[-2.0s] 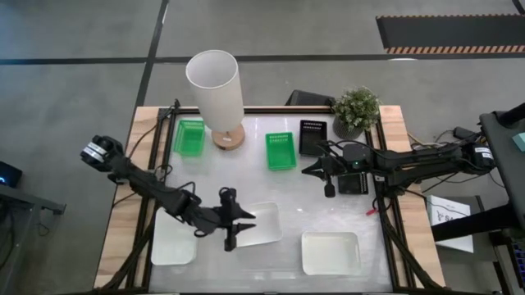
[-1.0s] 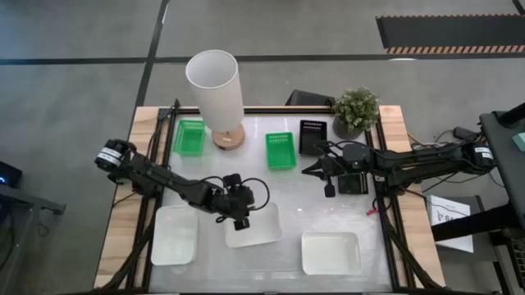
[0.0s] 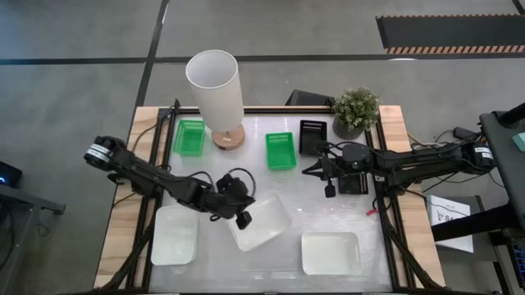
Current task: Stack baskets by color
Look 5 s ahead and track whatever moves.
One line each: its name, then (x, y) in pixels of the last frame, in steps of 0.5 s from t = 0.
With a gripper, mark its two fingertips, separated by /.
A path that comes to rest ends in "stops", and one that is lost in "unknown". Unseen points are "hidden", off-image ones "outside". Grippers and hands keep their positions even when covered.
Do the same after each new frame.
white plastic basket: (258, 221) (238, 220) (200, 225) (175, 235) (169, 236) (170, 234) (171, 234) (172, 234) (174, 235) (175, 237) (169, 240)
robot's left gripper: (254, 200)/(254, 200) (229, 201)/(229, 201) (175, 212)/(175, 212) (159, 224)/(159, 224) (151, 225)/(151, 225) (150, 223)/(150, 223) (149, 224)/(154, 226) (150, 249)/(157, 254) (169, 263)/(170, 270) (165, 261)/(165, 267) (165, 267)/(165, 267)
robot's right gripper: (302, 171)/(302, 171) (303, 173)/(303, 173) (304, 174)/(304, 174) (307, 179)/(307, 179) (308, 182)/(308, 182) (308, 182)/(308, 182) (308, 182)/(308, 182) (308, 182)/(308, 182) (310, 197)/(310, 197) (312, 204)/(312, 204) (312, 204)/(312, 204)

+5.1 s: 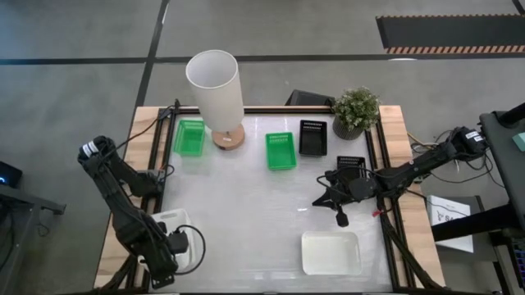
white plastic basket: (168, 240) (166, 230) (165, 220) (167, 214) (171, 212) (175, 212) (180, 219) (181, 219) (180, 227) stops
white plastic basket: (176, 238) (175, 231) (174, 225) (174, 222) (176, 220) (178, 220) (180, 224) (181, 224) (180, 229) stops
robot's left gripper: (164, 266)/(164, 266) (163, 246)/(163, 246) (167, 248)/(167, 248) (176, 241)/(176, 241) (180, 239)/(180, 239) (188, 239)/(188, 239) (186, 242)/(188, 248) (215, 222)/(218, 226) (210, 246)/(210, 246) (214, 251)/(214, 251) (248, 223)/(249, 224)

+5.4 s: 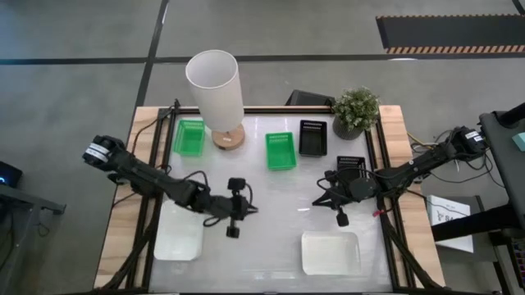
robot's left gripper: (258, 211)/(258, 211) (248, 189)/(248, 190) (243, 182)/(243, 183) (232, 173)/(232, 173) (226, 159)/(226, 159) (224, 155)/(224, 155) (224, 155)/(224, 155) (226, 156)/(226, 157) stops
robot's right gripper: (312, 204)/(312, 204) (306, 180)/(306, 180) (310, 151)/(310, 151) (316, 151)/(316, 151) (305, 150)/(305, 150) (303, 158)/(306, 153) (313, 164)/(313, 155) (324, 172)/(326, 165) (341, 182)/(342, 173) (348, 191)/(348, 185) (345, 196)/(345, 191)

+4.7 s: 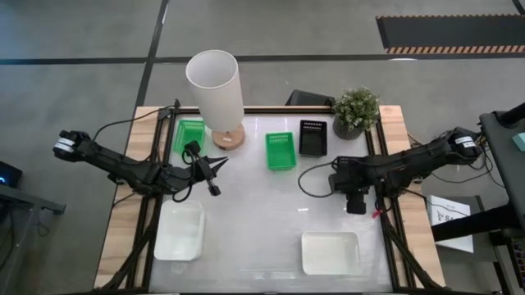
black slotted basket: (353, 175) (353, 175) (336, 167) (316, 149) (309, 138) (311, 136) (314, 134) (315, 134) stops
robot's right gripper: (348, 197)/(348, 191) (344, 196)/(344, 193) (331, 190)/(331, 190) (312, 171)/(312, 171) (304, 143)/(304, 143) (304, 142)/(304, 142) (308, 152)/(309, 147) (304, 152)/(306, 149) (306, 148)/(307, 145) (305, 145)/(307, 139) (308, 150)/(308, 149)

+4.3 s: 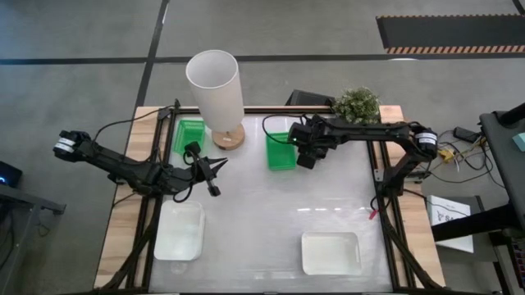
green slotted basket: (189, 138) (189, 138) (189, 138) (189, 138) (189, 138) (189, 138) (189, 138) (189, 138) (188, 137) (198, 145) (217, 160)
robot's left gripper: (227, 158)/(227, 159) (227, 159)/(227, 159) (227, 159)/(227, 159) (227, 159)/(227, 159) (224, 158)/(225, 159) (194, 163)/(194, 163) (192, 156)/(196, 159) (195, 150)/(201, 157) (197, 149)/(201, 155) (200, 151)/(201, 151) (200, 170)/(200, 170)
robot's right gripper: (304, 146)/(307, 139) (305, 148)/(305, 148) (305, 152)/(305, 152) (293, 176)/(293, 176) stops

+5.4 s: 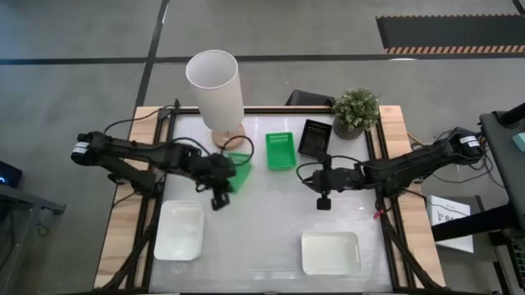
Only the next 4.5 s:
green slotted basket: (232, 171) (276, 147) (277, 148) stops
robot's left gripper: (232, 188)/(232, 189) (280, 167)/(280, 168) (285, 156)/(287, 158) (284, 154)/(287, 157) (287, 162)/(289, 166) (279, 199)/(278, 204) (263, 202)/(263, 207) stops
robot's right gripper: (301, 181)/(301, 181) (314, 174)/(314, 174) (324, 170)/(324, 170) (324, 171)/(324, 171) (324, 171)/(324, 171) (321, 180)/(321, 180) (318, 199)/(318, 198) (339, 223)/(338, 215) (342, 240)/(341, 232) (344, 232)/(343, 226)

